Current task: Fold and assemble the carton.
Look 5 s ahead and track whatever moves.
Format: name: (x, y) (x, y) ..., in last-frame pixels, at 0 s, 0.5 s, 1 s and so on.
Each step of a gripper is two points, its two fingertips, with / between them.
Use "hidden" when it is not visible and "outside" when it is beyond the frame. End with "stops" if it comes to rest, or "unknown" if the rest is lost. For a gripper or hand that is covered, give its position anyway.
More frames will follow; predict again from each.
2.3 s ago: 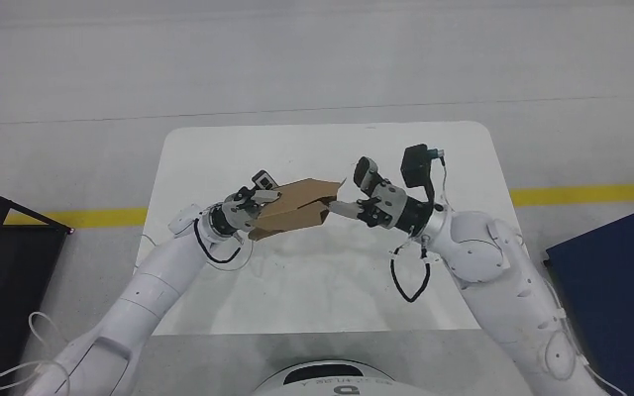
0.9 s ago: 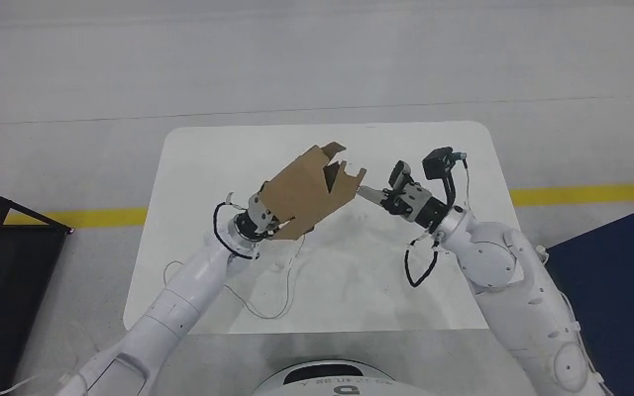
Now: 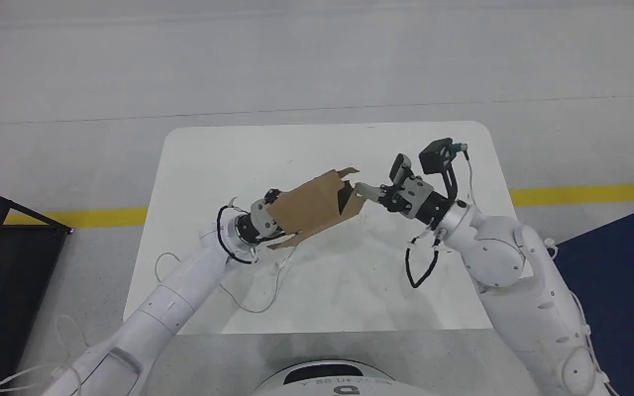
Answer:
brown cardboard carton: (312, 206) (299, 211) (296, 205) (292, 194) (291, 190) (287, 196) (285, 196) (291, 190) (294, 193) (299, 196) (303, 198)
robot's left gripper: (308, 193)/(308, 192) (303, 191)/(303, 190) (300, 187)/(299, 186) (283, 174)/(283, 174) (285, 177)/(285, 176) (286, 177)/(286, 176) (286, 175)/(285, 175) (288, 178)/(287, 177) (283, 177)/(282, 176) (286, 175)/(285, 175) (297, 182)/(297, 181)
robot's right gripper: (354, 189)/(389, 161) (329, 208)/(364, 170) (310, 209)/(347, 168) (345, 182)/(387, 154) (342, 178)/(383, 152) (312, 197)/(352, 160) (297, 197)/(338, 159) (343, 179)/(386, 150) (355, 184)/(391, 168) (345, 188)/(372, 160) (331, 196)/(359, 163)

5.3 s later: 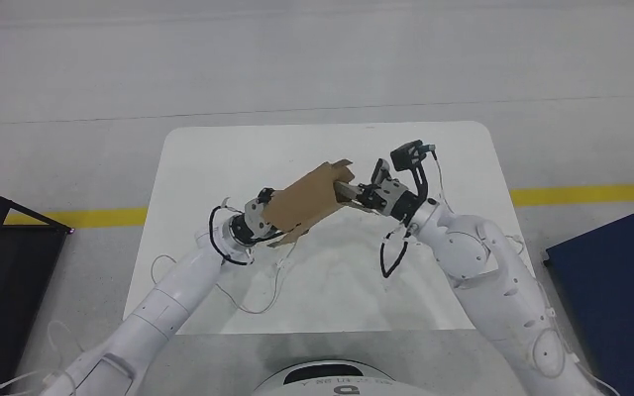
brown cardboard carton: (306, 200) (304, 202) (302, 204) (299, 204) (295, 214) (298, 208) (296, 196) (295, 199) (296, 206) (299, 213) (297, 216)
robot's left gripper: (302, 191)/(301, 190) (297, 190)/(297, 190) (296, 193)/(296, 193) (293, 191)/(293, 190) (297, 193)/(296, 193) (301, 193)/(301, 192) (290, 182)/(289, 182) (293, 184)/(292, 184) (291, 184)/(291, 183) (299, 197)/(298, 197) (298, 198)/(297, 197)
robot's right gripper: (334, 186)/(371, 165) (358, 174)/(396, 164) (367, 180)/(408, 164) (349, 190)/(390, 169) (313, 194)/(357, 162) (299, 189)/(348, 155) (351, 165)/(400, 145) (321, 195)/(364, 159) (341, 181)/(385, 151) (331, 195)/(376, 154) (311, 216)/(353, 167)

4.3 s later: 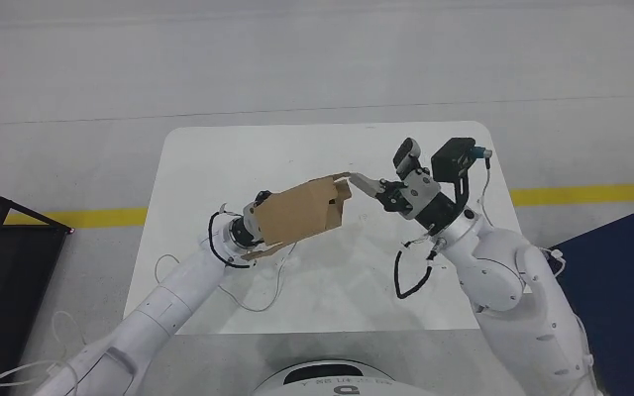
brown cardboard carton: (299, 211) (298, 217) (296, 215) (295, 215) (294, 217) (293, 219) (298, 227) (296, 234) (291, 236) (293, 231) (295, 230)
robot's left gripper: (297, 193)/(297, 193) (298, 197)/(297, 197) (295, 196)/(295, 196) (293, 196)/(293, 195) (296, 198)/(295, 197) (293, 199)/(293, 198) (301, 210)/(301, 210) stops
robot's right gripper: (350, 180)/(397, 143) (320, 203)/(365, 158) (340, 192)/(382, 156) (351, 195)/(386, 171) (327, 209)/(359, 174) (368, 177)/(395, 156) (349, 175)/(371, 145) (351, 209)/(362, 164) (338, 229)/(346, 176) (339, 229)/(349, 175) (324, 242)/(333, 185)

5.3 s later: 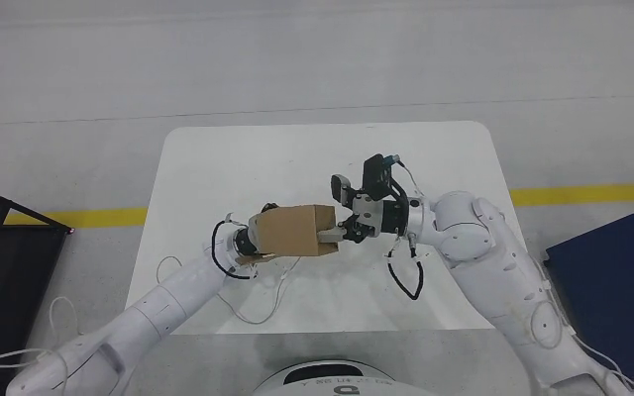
brown cardboard carton: (295, 231) (295, 228) (288, 212) (294, 218) (303, 230) (313, 252) (313, 252) (313, 252) (319, 249) (328, 243) (327, 232)
robot's left gripper: (303, 209)/(302, 208) (302, 208)/(302, 207) (291, 188)/(290, 187) (290, 186)/(289, 186) (291, 184)/(291, 183) (315, 224)/(315, 223) (315, 224)/(315, 223) (315, 224)/(315, 223) (315, 224)/(315, 223) (341, 210)/(341, 209) (329, 236)/(329, 235)
robot's right gripper: (315, 239)/(327, 184) (319, 225)/(334, 174) (379, 221)/(390, 171) stops

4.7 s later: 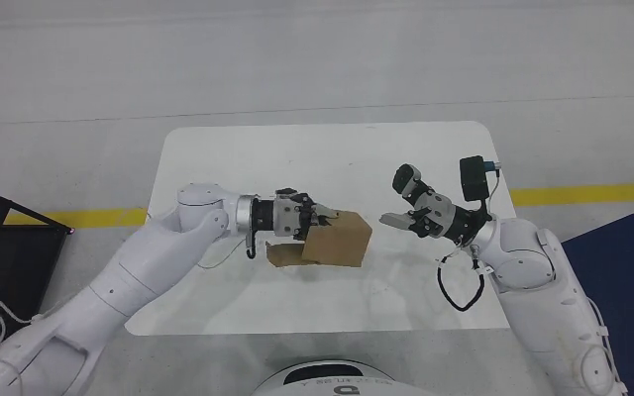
brown cardboard carton: (332, 241) (324, 226) (316, 212) (316, 205) (316, 205) (316, 205) (316, 205) (313, 203) (308, 199) stops
robot's left gripper: (340, 217)/(340, 217) (324, 233)/(325, 233) (308, 207)/(333, 208) (270, 193)/(307, 167) (220, 233)/(227, 195) (220, 232)/(227, 195) (220, 232)/(227, 195) (220, 232)/(227, 195) (220, 232)/(227, 195) (225, 228)/(234, 193) (254, 206)/(269, 198)
robot's right gripper: (383, 220)/(394, 171) (383, 220)/(393, 171) (383, 220)/(393, 171) (383, 220)/(394, 171) (334, 235)/(358, 188) (312, 213)/(348, 169) (339, 202)/(379, 163) (345, 200)/(385, 163) (356, 208)/(395, 172) (321, 205)/(358, 167) (323, 200)/(362, 163)

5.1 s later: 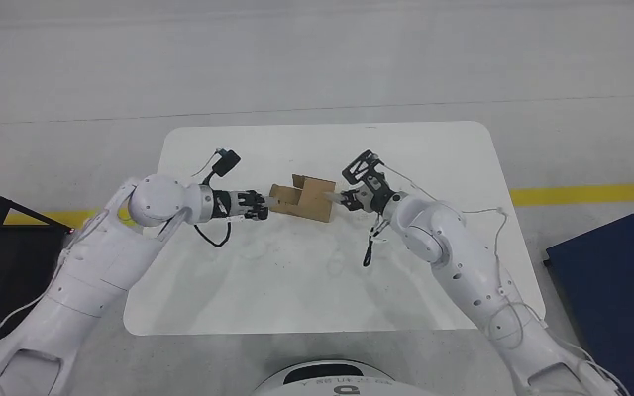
brown cardboard carton: (307, 199) (309, 197) (308, 191) (307, 187) (303, 184) (295, 168) (293, 153) stops
robot's left gripper: (267, 209)/(282, 201) (278, 220)/(297, 202) (280, 214)/(298, 191) (280, 212)/(299, 183) (289, 202)/(294, 194) (266, 161)/(266, 160) (273, 147)/(274, 147) stops
robot's right gripper: (325, 198)/(365, 161) (336, 193)/(378, 159) (341, 191)/(383, 158) (343, 190)/(386, 157) (344, 193)/(385, 158) (344, 192)/(386, 157) (338, 201)/(374, 165) stops

